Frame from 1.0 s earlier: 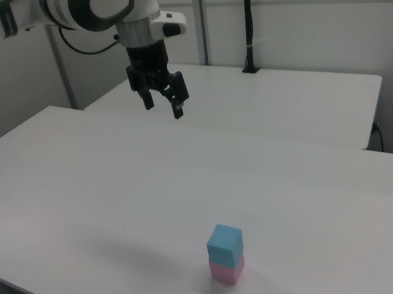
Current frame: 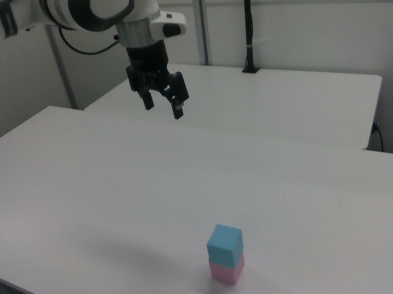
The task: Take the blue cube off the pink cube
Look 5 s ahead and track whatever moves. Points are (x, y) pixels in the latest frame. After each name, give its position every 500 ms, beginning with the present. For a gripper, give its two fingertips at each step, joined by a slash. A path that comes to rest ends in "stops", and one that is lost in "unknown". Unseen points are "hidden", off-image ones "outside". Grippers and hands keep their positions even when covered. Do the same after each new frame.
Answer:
blue cube: (225, 246) (225, 246) (225, 246) (225, 246) (225, 246) (225, 246) (225, 246) (227, 222) (230, 196) (221, 191) (208, 192)
gripper: (178, 116)/(151, 108) (178, 116)/(151, 109) (194, 133)/(160, 130) (229, 182)/(189, 175) (238, 220)/(200, 213) (238, 229)/(201, 222) (242, 240)/(206, 233) (234, 243)/(213, 239) (243, 202)/(223, 199) (219, 181)/(203, 178) (202, 189)/(187, 184)

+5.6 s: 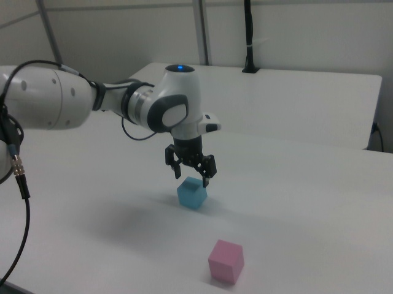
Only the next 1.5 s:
gripper: (204, 186)/(179, 178) (171, 149)/(144, 136) (157, 126)/(129, 113) (173, 128)/(143, 119)

